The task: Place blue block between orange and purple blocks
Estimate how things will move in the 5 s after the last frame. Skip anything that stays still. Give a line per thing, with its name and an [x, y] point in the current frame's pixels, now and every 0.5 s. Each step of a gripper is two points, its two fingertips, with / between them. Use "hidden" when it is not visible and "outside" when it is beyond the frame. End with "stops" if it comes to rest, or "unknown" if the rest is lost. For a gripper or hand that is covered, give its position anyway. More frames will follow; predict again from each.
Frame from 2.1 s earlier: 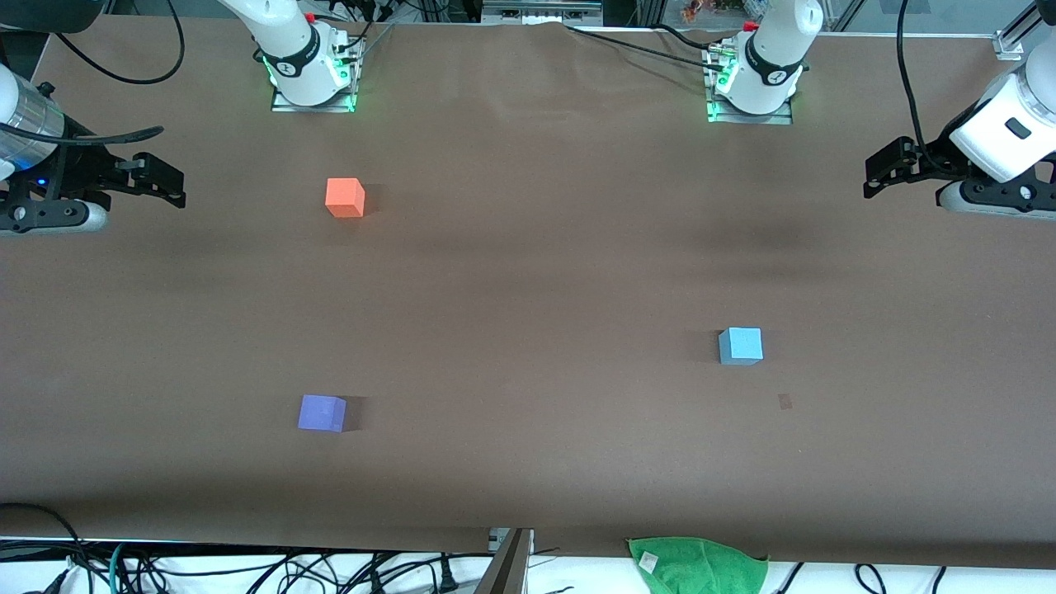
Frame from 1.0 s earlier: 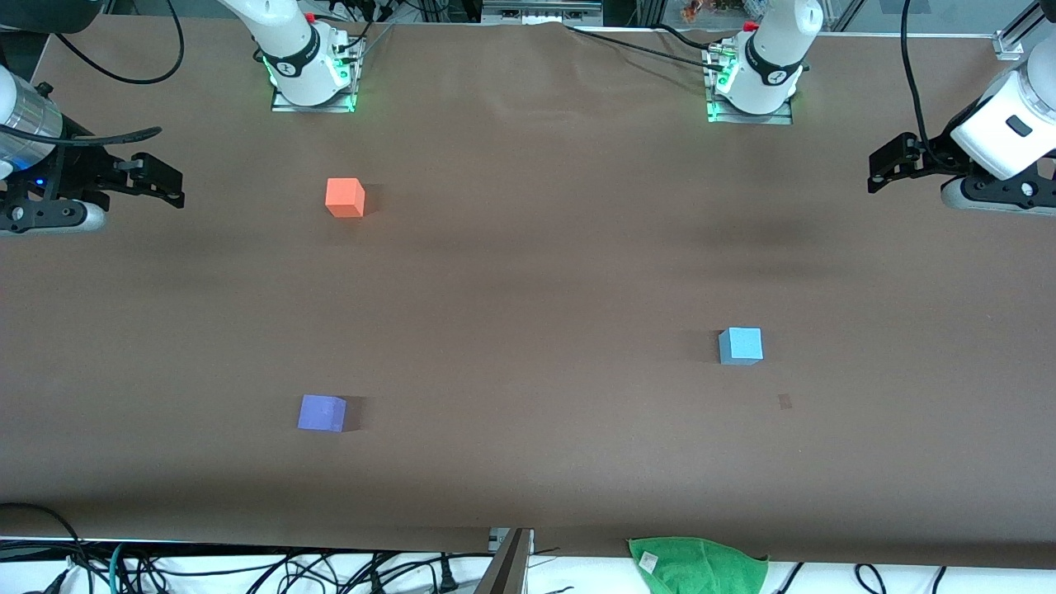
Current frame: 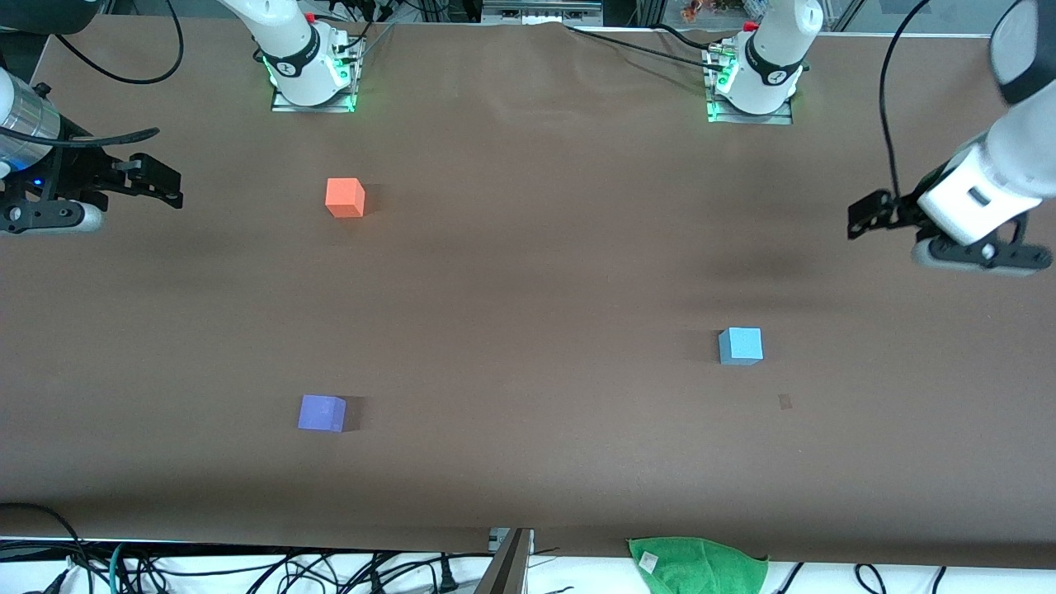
light blue block: [741, 345] [741, 345] [741, 345] [741, 345] [741, 345] [741, 345] [682, 315] [615, 281] [540, 257] [514, 251] [512, 251]
robot's left gripper: [853, 233]/[916, 239] [804, 295]/[859, 302] [752, 317]/[799, 325] [736, 336]/[781, 344] [718, 341]/[761, 347] [718, 343]/[756, 347] [716, 338]/[743, 340] [606, 271]/[634, 272] [521, 246]/[548, 245] [499, 249]/[524, 248] [498, 252]/[526, 250]

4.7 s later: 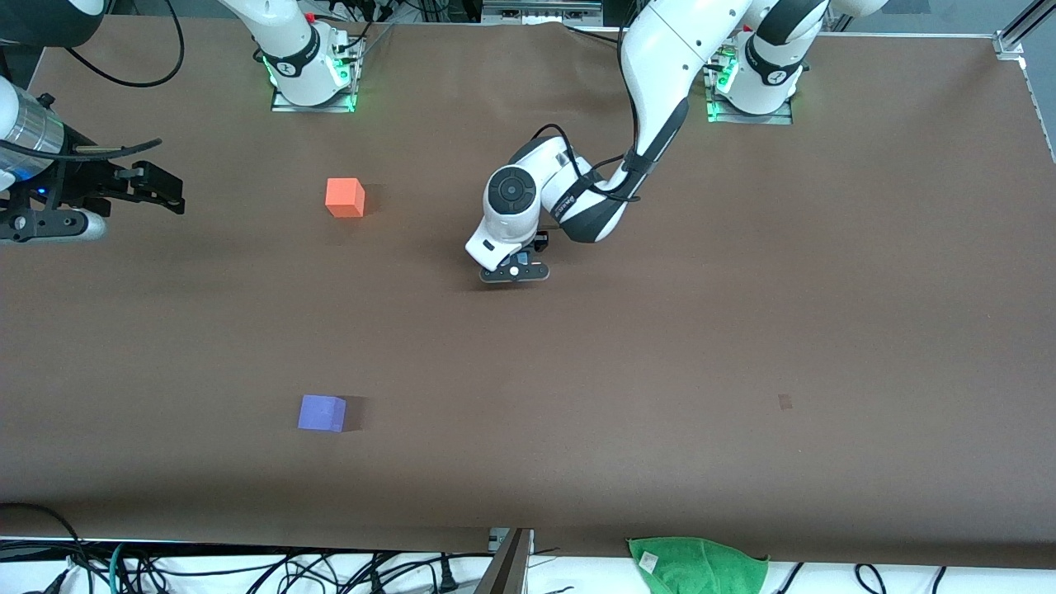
robot's left gripper: [500, 251]/[525, 250] [491, 255]/[530, 252] [510, 231]/[557, 228] [626, 222]/[685, 220] [719, 204]/[782, 204] [797, 195]/[864, 201] [896, 218]/[963, 223] [880, 193]/[951, 199] [889, 201]/[958, 206] [898, 206]/[968, 209] [904, 209]/[974, 211]
robot's right gripper: [112, 210]/[179, 208] [113, 212]/[180, 209] [126, 223]/[192, 220] [156, 232]/[220, 226] [270, 233]/[332, 229] [385, 253]/[440, 254] [456, 261]/[505, 261] [492, 260]/[537, 259] [489, 262]/[532, 259] stops

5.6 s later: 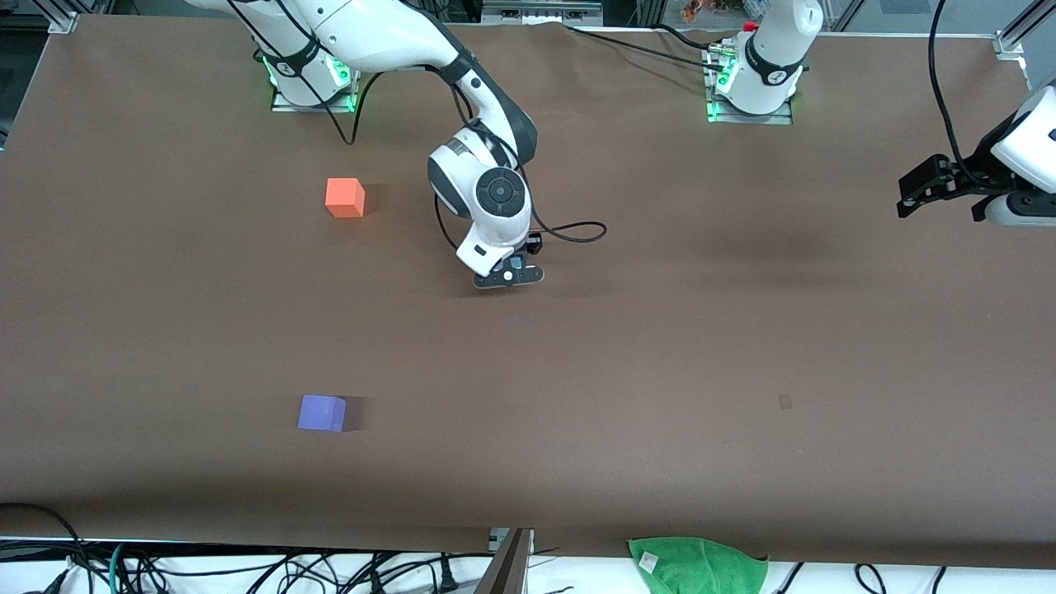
light blue block: [512, 251] [498, 253] [424, 273] [363, 276] [345, 284] [336, 289] stops
robot's right gripper: [489, 259]/[520, 256] [489, 262]/[516, 260] [401, 275]/[429, 276] [340, 282]/[367, 283] [315, 293]/[342, 292] [317, 296]/[342, 295] [317, 297]/[347, 296] [293, 308]/[338, 304] [245, 302]/[299, 293] [200, 270]/[263, 259] [152, 227]/[218, 214]

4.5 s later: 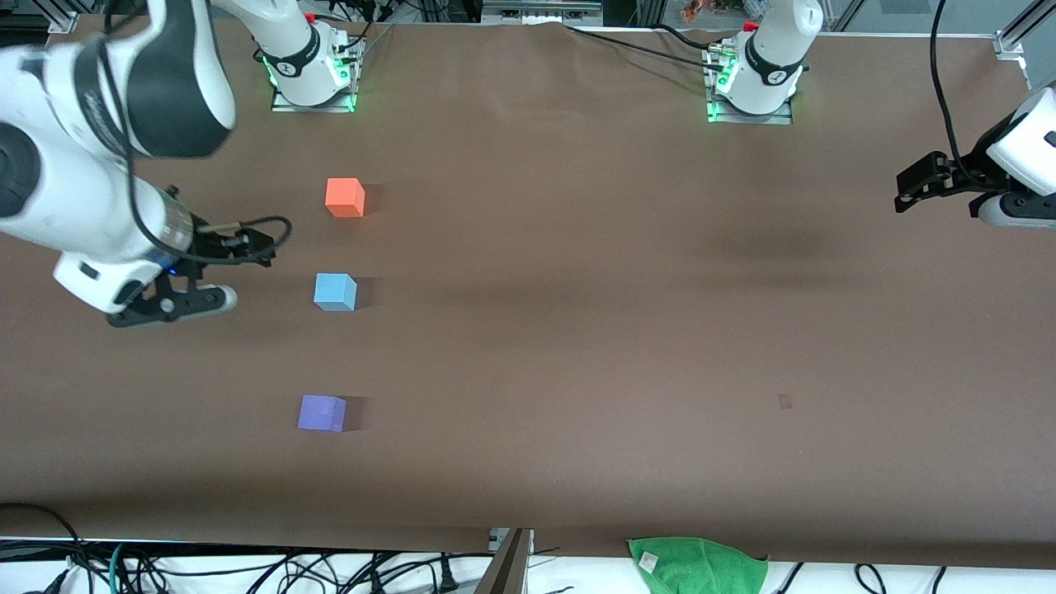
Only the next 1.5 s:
robot's right gripper: [204, 272]/[265, 261] [158, 229]/[223, 216] [92, 192]/[161, 183] [108, 184]/[175, 174]

